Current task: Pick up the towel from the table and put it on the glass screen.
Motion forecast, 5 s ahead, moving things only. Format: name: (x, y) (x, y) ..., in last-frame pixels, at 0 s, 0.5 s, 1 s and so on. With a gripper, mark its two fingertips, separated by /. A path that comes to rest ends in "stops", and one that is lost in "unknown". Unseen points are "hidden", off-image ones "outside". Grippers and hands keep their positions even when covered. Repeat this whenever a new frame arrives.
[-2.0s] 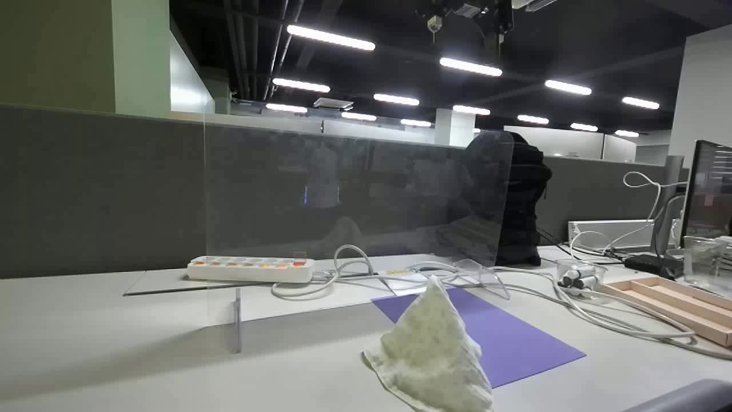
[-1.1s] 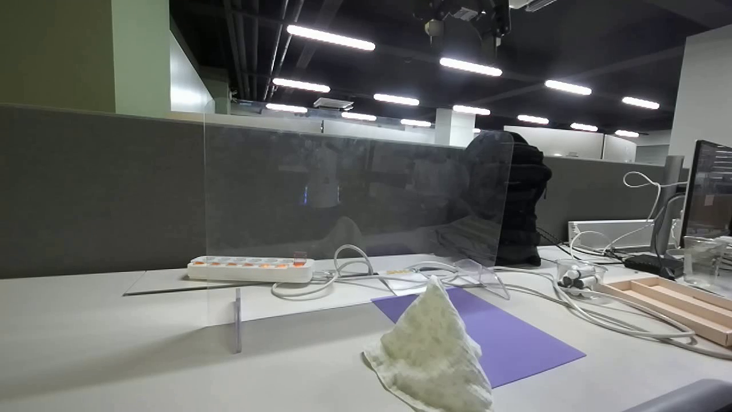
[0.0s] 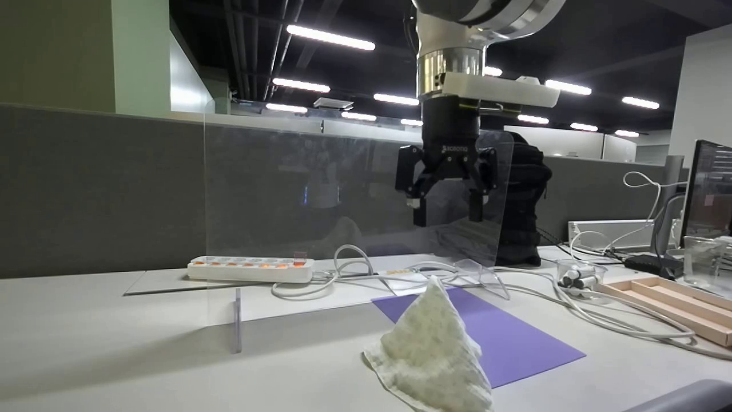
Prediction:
pale green patterned towel: (430, 354) (430, 354) (430, 354) (430, 354) (431, 353) (430, 325) (412, 233) (400, 206) (387, 178) (384, 141) (396, 100)
gripper: (473, 221)/(423, 225) (465, 232)/(414, 235) (468, 272)/(416, 274) (471, 302)/(433, 304) (455, 308)/(446, 309) (434, 264)/(433, 264) (419, 161)/(418, 161) (417, 172)/(416, 172) (391, 143)/(391, 143) (378, 83)/(378, 83) (391, 47)/(390, 46)

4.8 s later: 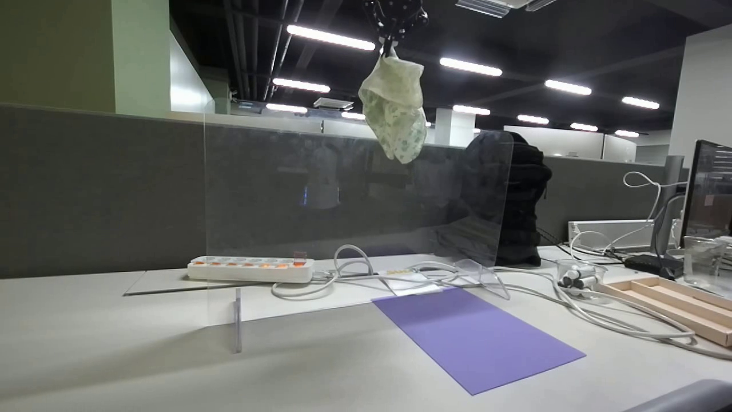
pale green patterned towel: (393, 105) (400, 91) (380, 98) (358, 107) (345, 111) (343, 110) (321, 100) (296, 82) (305, 89) (314, 102) (334, 105)
gripper: (384, 55)/(384, 55) (391, 41)/(390, 40) (376, 39)/(375, 39) (349, 57)/(349, 56) (336, 53)/(335, 53) (341, 52)/(341, 52) (309, 43)/(308, 42) outside (319, 23)/(319, 23) (332, 39)/(332, 39) (344, 43)/(343, 42)

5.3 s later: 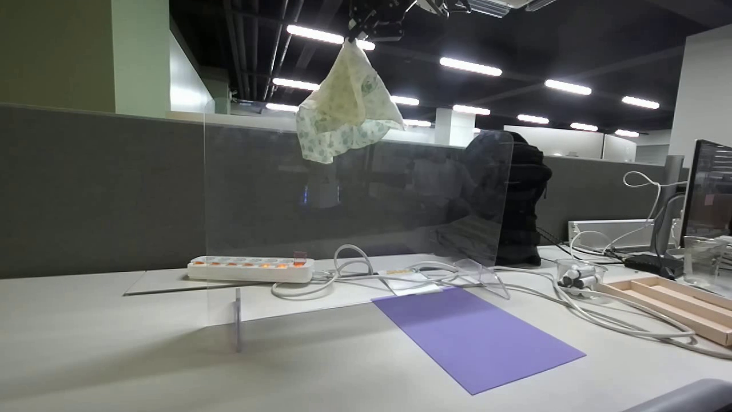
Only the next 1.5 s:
pale green patterned towel: (347, 106) (339, 121) (337, 128) (337, 131)
gripper: (345, 45)/(345, 45) (340, 61)/(339, 60) (334, 73)/(332, 71) (338, 77)/(316, 53)

